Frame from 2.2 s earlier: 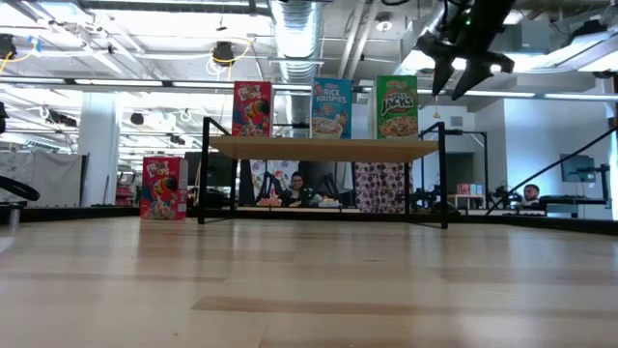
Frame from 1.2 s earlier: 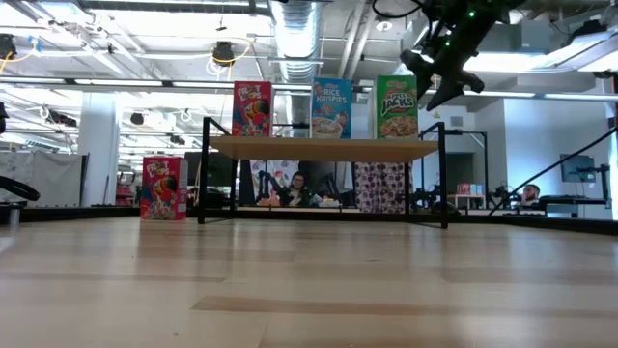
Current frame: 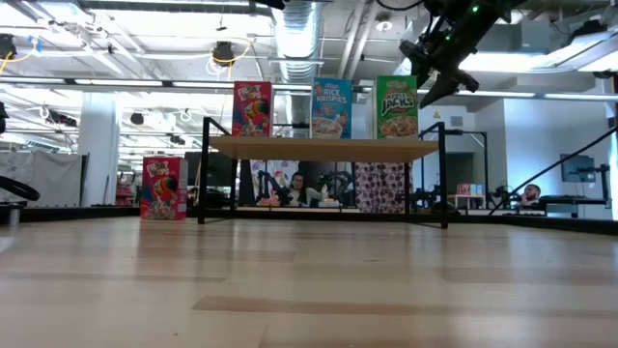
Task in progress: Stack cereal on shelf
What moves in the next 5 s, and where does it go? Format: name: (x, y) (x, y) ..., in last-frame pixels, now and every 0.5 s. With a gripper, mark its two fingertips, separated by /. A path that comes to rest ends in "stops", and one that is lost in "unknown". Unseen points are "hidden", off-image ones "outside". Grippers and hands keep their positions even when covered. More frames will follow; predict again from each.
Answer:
robot's left gripper: (285, 6)/(290, 0) (265, 10)/outside outside outside outside outside outside outside outside outside outside
robot's right gripper: (403, 106)/(419, 114) (412, 73)/(428, 84) (411, 50)/(424, 64) (406, 45)/(419, 60) (403, 37)/(415, 55) (400, 30)/(412, 49) (398, 22)/(410, 43) (399, 22)/(410, 44) (395, 27)/(407, 49) (395, 21)/(406, 45) (407, 32)/(418, 54)

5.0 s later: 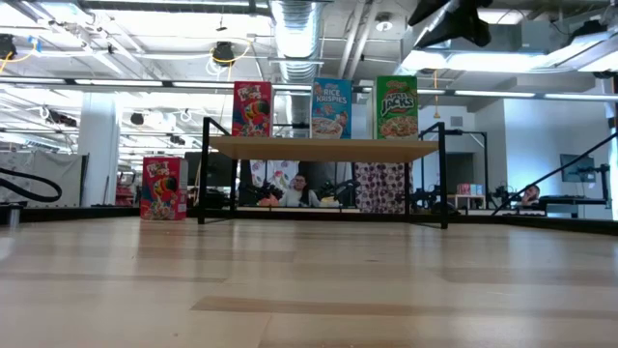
blue Rice Krispies box: hidden hidden hidden hidden hidden hidden hidden hidden (72, 60) (149, 61) (220, 62)
robot's left gripper: outside outside outside outside outside outside outside outside (85, 17)/outside (150, 35)/(129, 1) (212, 49)/(202, 25)
robot's right gripper: (407, 32)/(418, 54) (413, 38)/(424, 60) (413, 36)/(423, 59) (413, 36)/(423, 59) (413, 36)/(423, 59) (413, 36)/(423, 59) (412, 36)/(423, 59) (412, 35)/(424, 59) (411, 31)/(423, 56) (408, 13)/(416, 42) outside/(395, 16)

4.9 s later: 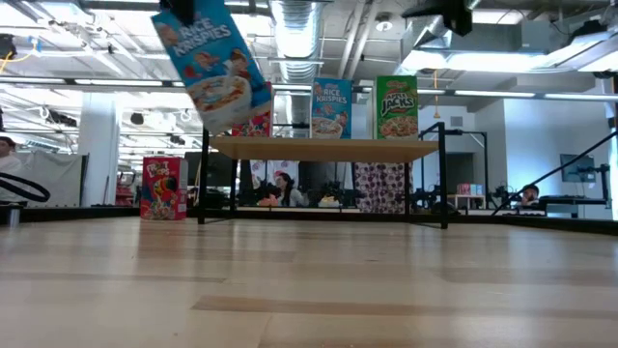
blue Rice Krispies box: (211, 62) (252, 65) (273, 64) (277, 73) (297, 53) (314, 32) (317, 18) (311, 20) (308, 15) (299, 17) (287, 26)
robot's left gripper: (203, 46)/(191, 20) (238, 52)/(233, 31) (257, 51)/(256, 30) (263, 62)/(266, 43) (279, 48)/(281, 29) (294, 21)/(292, 3) (295, 11)/outside (291, 10)/outside (287, 4)/outside (282, 3)/outside (281, 9)/outside
robot's right gripper: outside/(401, 25) outside/(377, 11) outside/(367, 15) outside/(366, 11) outside outside outside outside outside outside/(318, 19) outside/(316, 15)

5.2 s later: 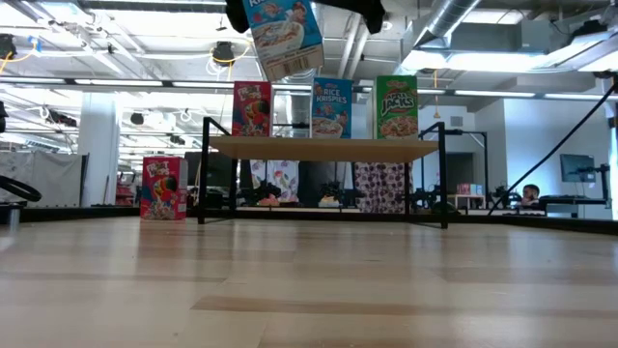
blue Rice Krispies box: (282, 29) (277, 32) (278, 32) (295, 22) (306, 15) stops
robot's left gripper: (281, 9)/outside (277, 12)/outside (278, 13)/outside (288, 2)/outside outside stops

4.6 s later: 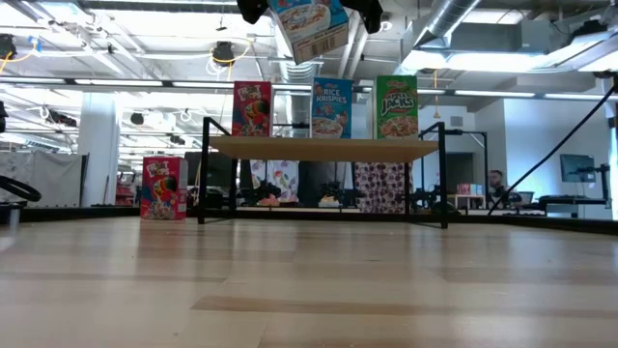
blue Rice Krispies box: (307, 15) (307, 15) (308, 15) (309, 21) (310, 35) (346, 10) (368, 22) (351, 42) (333, 62) (318, 80) (309, 87)
robot's left gripper: outside outside outside (296, 0)/outside outside outside outside (292, 20)/outside (295, 47)/(295, 20) (297, 74)/(297, 46) (303, 77)/(305, 50)
robot's right gripper: outside/(310, 3) outside/(311, 4) outside/(311, 4) outside/(311, 6) outside/(316, 23) outside/(345, 2) outside/(376, 5) (348, 21)/(356, 40) (337, 35)/(348, 53) (318, 51)/(330, 67) (310, 57)/(323, 72)

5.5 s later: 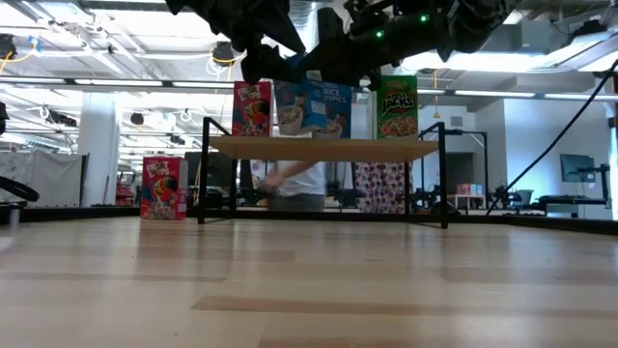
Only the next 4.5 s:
robot's left gripper: (302, 78)/(304, 50) (302, 81)/(304, 56) (309, 91)/(311, 68) (310, 95)/(314, 74) (311, 97)/(314, 77) (310, 98)/(314, 78) (312, 96)/(315, 76) (311, 97)/(315, 78) (312, 96)/(316, 77) (315, 92)/(320, 73)
robot's right gripper: (298, 73)/(312, 84) (300, 77)/(314, 87) (301, 80)/(316, 90) (300, 80)/(316, 90) (300, 87)/(318, 98) (306, 86)/(324, 97) (313, 72)/(329, 85) (307, 52)/(323, 71) (301, 43)/(316, 64) (300, 41)/(313, 65)

